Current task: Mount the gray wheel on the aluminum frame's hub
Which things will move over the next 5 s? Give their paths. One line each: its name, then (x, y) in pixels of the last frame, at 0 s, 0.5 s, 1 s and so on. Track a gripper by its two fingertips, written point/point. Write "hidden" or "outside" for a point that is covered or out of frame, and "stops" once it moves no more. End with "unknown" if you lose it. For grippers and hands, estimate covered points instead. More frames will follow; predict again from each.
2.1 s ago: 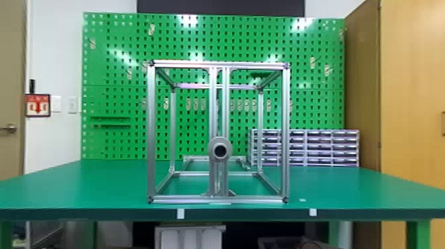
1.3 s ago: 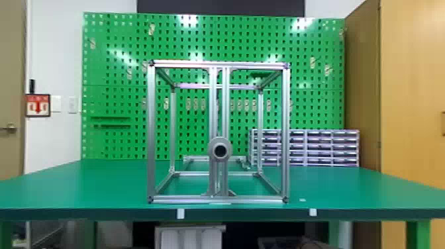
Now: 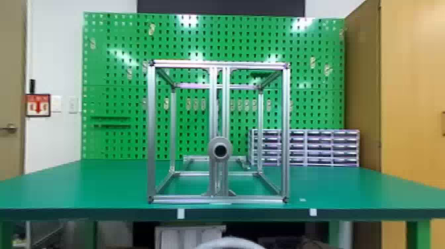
gray five-spoke wheel: (230, 248) (231, 248) (216, 217) (213, 195) (212, 176) (212, 161) (214, 161) (216, 161) (218, 163) (213, 166) (207, 168)
robot's left gripper: outside outside outside outside outside outside outside outside (113, 246)/(155, 234) (129, 213)/(169, 197) (126, 199)/(160, 183)
robot's right gripper: outside outside (276, 219)/(282, 220) (268, 189)/(273, 190) (273, 175)/(279, 177) (272, 174)/(277, 176) (273, 175)/(278, 177) (275, 174)/(280, 176) (277, 176)/(282, 177) (270, 177)/(275, 179) (266, 179)/(271, 180)

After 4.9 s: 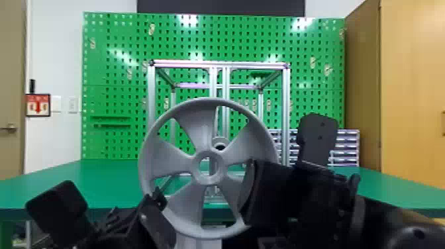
gray five-spoke wheel: (208, 168) (206, 167) (204, 167) (204, 166) (203, 166) (206, 158) (209, 154) (212, 152) (215, 151) (217, 150) (218, 150)
robot's left gripper: (127, 203)/(162, 186) (125, 196)/(159, 180) (139, 193)/(163, 181) (143, 187)/(157, 181) (145, 181)/(155, 177) (149, 171)/(159, 167) (150, 168)/(161, 164) (154, 166)/(165, 162) (159, 163)/(170, 158) stops
robot's right gripper: (266, 179)/(272, 180) (264, 178)/(270, 180) (262, 178)/(268, 179) (263, 178)/(268, 180) (262, 176)/(268, 178) (264, 170)/(269, 172) (267, 165)/(272, 166) (269, 163)/(274, 164) (266, 163)/(271, 164) (267, 160)/(272, 161) (269, 158)/(274, 159)

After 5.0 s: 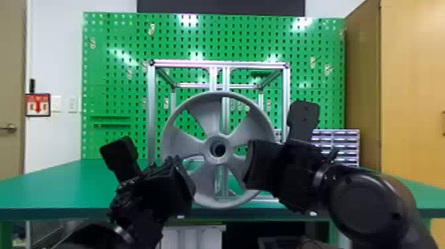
robot's left gripper: (161, 161)/(172, 157) (161, 163)/(173, 159) (159, 162)/(171, 158) (156, 162)/(168, 158) (150, 163)/(163, 159) (150, 164)/(162, 160) (151, 162)/(164, 158) (156, 162)/(171, 158) (158, 161)/(175, 156) (158, 161)/(178, 156) (154, 162)/(182, 155)
robot's right gripper: (269, 158)/(273, 159) (273, 158)/(277, 159) (272, 159)/(277, 160) (271, 161)/(275, 162) (271, 161)/(275, 162) (270, 161)/(274, 162) (269, 161)/(273, 162) (270, 161)/(275, 162) (269, 162)/(274, 163) (263, 161)/(274, 163) (259, 159)/(276, 163)

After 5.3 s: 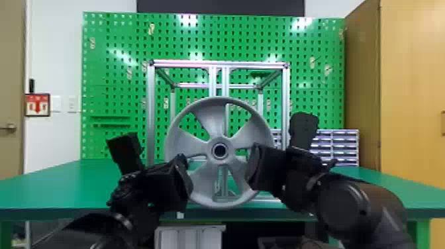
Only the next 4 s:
robot's left gripper: (151, 163)/(185, 155) (149, 163)/(186, 155) (149, 163)/(185, 154) (145, 162)/(183, 154) (127, 167)/(168, 160) (111, 187)/(153, 184) (83, 234)/(127, 234) outside outside
robot's right gripper: (254, 157)/(278, 163) (250, 153)/(282, 162) (251, 151)/(283, 162) (253, 154)/(286, 165) (268, 166)/(303, 177) (283, 202)/(321, 213) outside outside outside

